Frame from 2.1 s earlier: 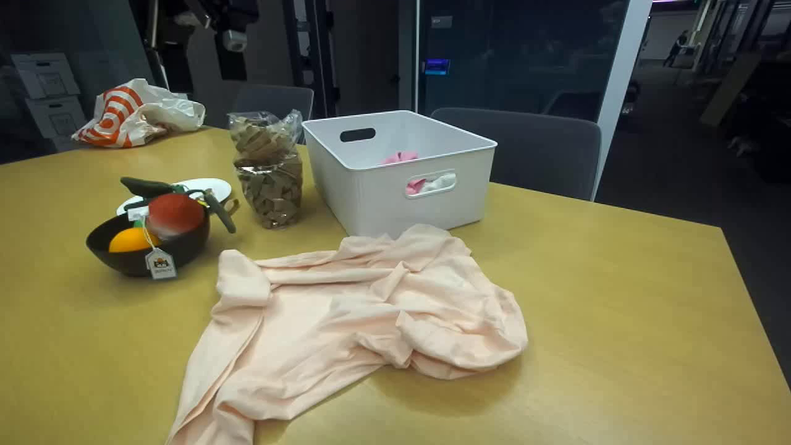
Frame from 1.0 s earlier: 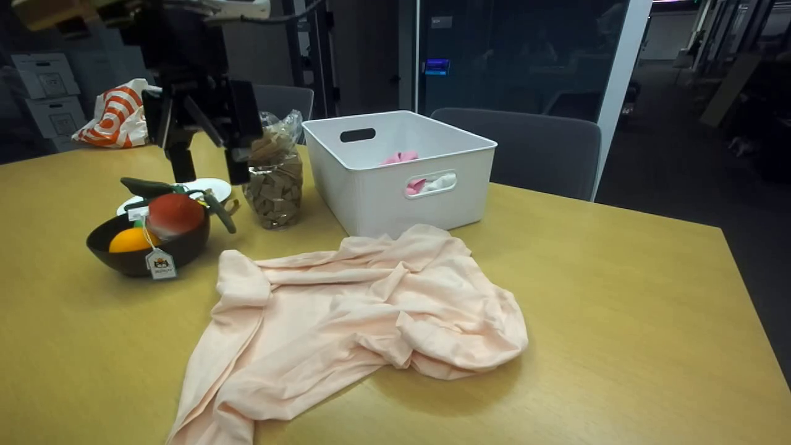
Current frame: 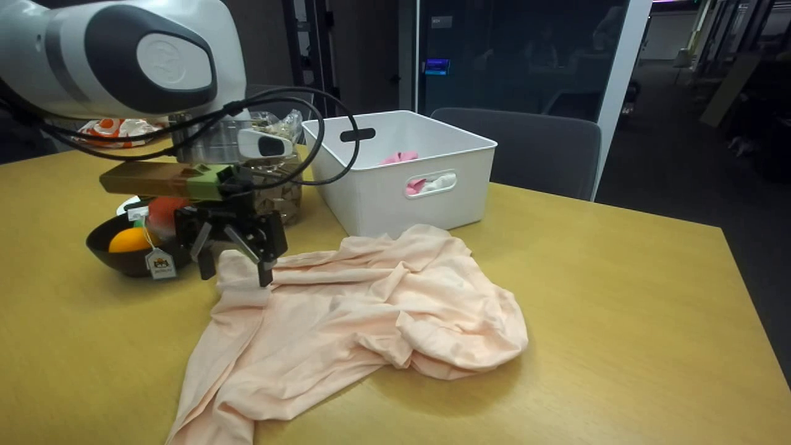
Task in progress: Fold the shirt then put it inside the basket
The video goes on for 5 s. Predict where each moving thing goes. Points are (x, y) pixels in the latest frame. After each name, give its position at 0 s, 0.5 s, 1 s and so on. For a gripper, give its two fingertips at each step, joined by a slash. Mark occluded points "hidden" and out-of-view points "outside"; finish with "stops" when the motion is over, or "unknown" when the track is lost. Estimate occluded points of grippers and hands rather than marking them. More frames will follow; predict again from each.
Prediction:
peach shirt with printed logo: (350, 324) (330, 326) (311, 328) (296, 325) (341, 317) (387, 333) (418, 349) (424, 346) (425, 344) (426, 344) (433, 343)
gripper: (264, 284)/(211, 277) (261, 301)/(228, 296) (238, 298)/(232, 296) (227, 264)/(217, 261) (322, 233)/(312, 233) (435, 274)/(425, 274) (495, 308)/(475, 308) (422, 307)/(384, 294) (353, 364)/(313, 335) (345, 433)/(303, 389) (371, 423)/(341, 397)

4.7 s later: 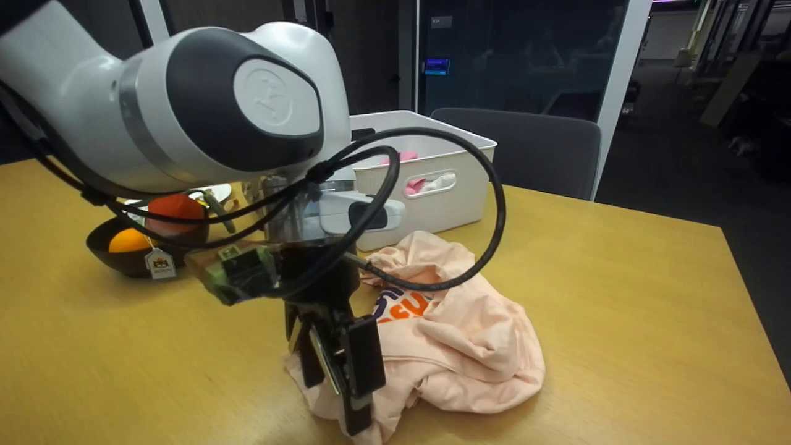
peach shirt with printed logo: (428, 344) (438, 342) (451, 366) (431, 340) (398, 294) (380, 295) (369, 293) (365, 290) (365, 289) (369, 293) (377, 300)
gripper: (357, 429)/(316, 389) (372, 422)/(353, 406) outside (430, 374)/(427, 373) (367, 235)/(365, 234) (335, 266)/(333, 265) (340, 275)/(321, 268) (318, 239)/(270, 222) (296, 257)/(261, 231) (304, 286)/(294, 251) (338, 313)/(335, 281)

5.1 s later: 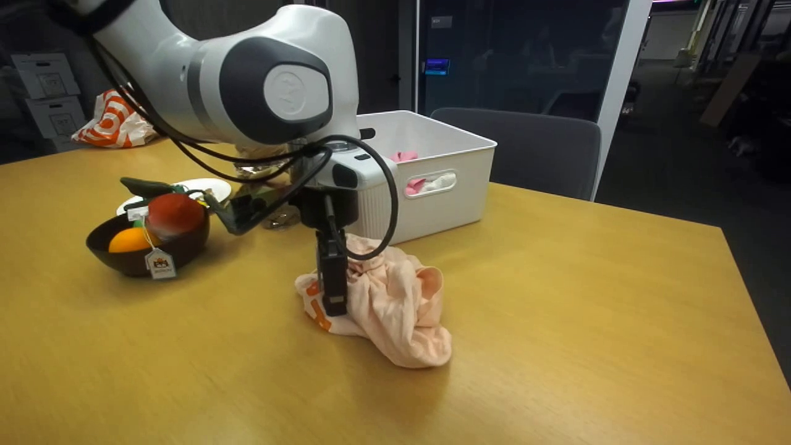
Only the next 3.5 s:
peach shirt with printed logo: (379, 302) (377, 302) (386, 198) (397, 68) (361, 35) (372, 123) (393, 180) (393, 180)
gripper: (338, 314)/(336, 287) (333, 305)/(334, 296) (379, 254)/(378, 252) (376, 65)/(375, 66) (342, 28)/(340, 31) (357, 105)/(352, 108) (338, 85)/(318, 96) (228, 13)/(190, 29)

